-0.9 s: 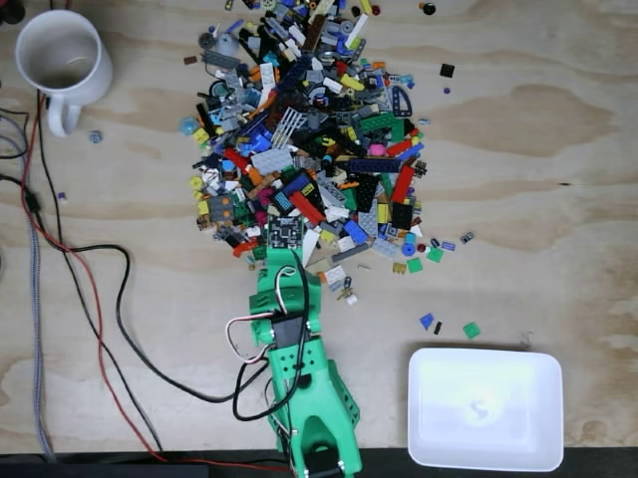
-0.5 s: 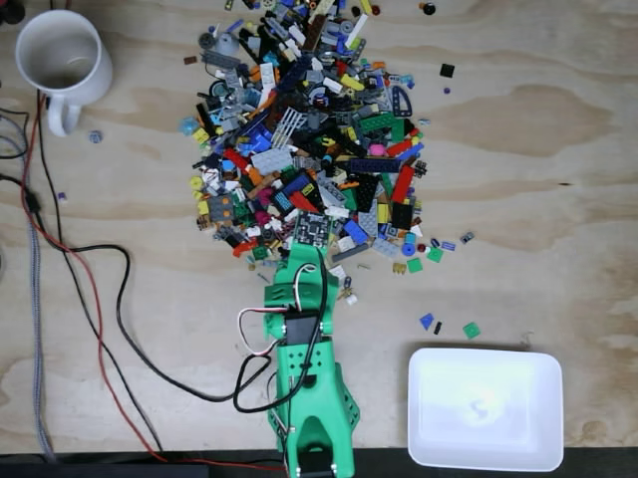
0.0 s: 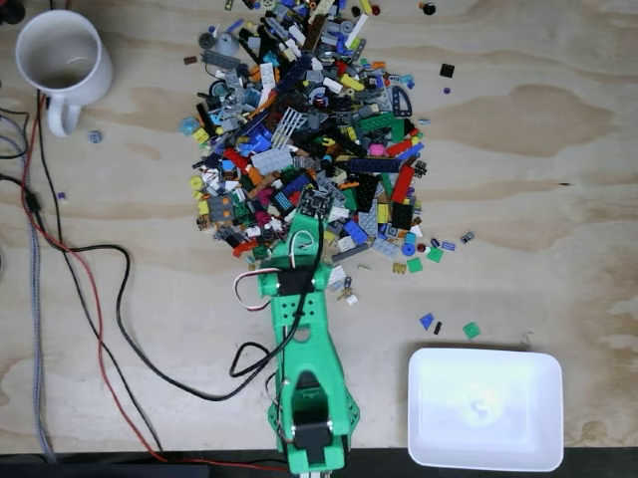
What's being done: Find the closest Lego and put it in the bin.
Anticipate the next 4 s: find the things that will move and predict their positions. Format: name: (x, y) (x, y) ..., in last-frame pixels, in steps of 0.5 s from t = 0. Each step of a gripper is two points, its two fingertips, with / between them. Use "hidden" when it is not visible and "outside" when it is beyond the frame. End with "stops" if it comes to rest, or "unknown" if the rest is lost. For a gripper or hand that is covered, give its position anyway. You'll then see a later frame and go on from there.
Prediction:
gripper: (301, 256)/(296, 265) (301, 246)/(293, 257) (309, 246)/(302, 258) (310, 242)/(305, 249) (325, 233)/(320, 241) (455, 320)/(447, 323) (490, 401)/(479, 402) (493, 332)/(469, 335) (349, 254)/(340, 265)

